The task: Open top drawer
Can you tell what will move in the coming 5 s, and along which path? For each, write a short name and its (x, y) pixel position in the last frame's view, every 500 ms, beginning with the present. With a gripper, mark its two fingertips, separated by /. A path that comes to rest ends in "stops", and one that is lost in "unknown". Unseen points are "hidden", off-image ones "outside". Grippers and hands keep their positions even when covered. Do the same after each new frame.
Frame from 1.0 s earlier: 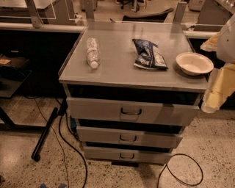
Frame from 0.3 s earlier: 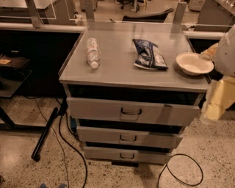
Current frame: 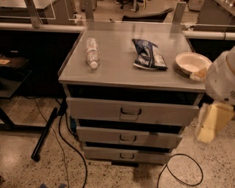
robot gripper with yellow fingers: (191, 77)/(201, 142) (182, 95)/(191, 160) (180, 98)/(189, 162) (168, 99)/(173, 158) (157, 101)/(156, 153) (147, 103)/(142, 150) (146, 100)/(139, 143) (146, 96)/(138, 137) (146, 96)/(137, 136) (145, 98)/(137, 136) (144, 99)/(138, 138)

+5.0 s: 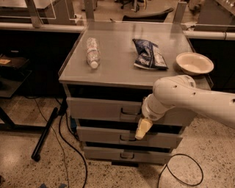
grey top drawer: (132, 111) (132, 114) (132, 116) (132, 118) (132, 118) (132, 118) (132, 118) (132, 119) (132, 127) stops
robot gripper with yellow fingers: (144, 99)/(138, 138) (144, 102)/(139, 143) (147, 107)/(142, 150) (157, 117)/(152, 164) (157, 114)/(151, 161) (152, 106)/(145, 149) (149, 105)/(141, 147) (148, 109)/(140, 151) (155, 122)/(152, 168) (156, 126)/(154, 173) (157, 129)/(156, 178)

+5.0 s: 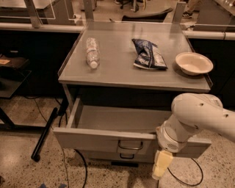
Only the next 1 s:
grey top drawer: (132, 129) (132, 132) (132, 134)
robot gripper with yellow fingers: (157, 129)/(156, 178) (163, 133)/(162, 183) (168, 137)/(169, 187)

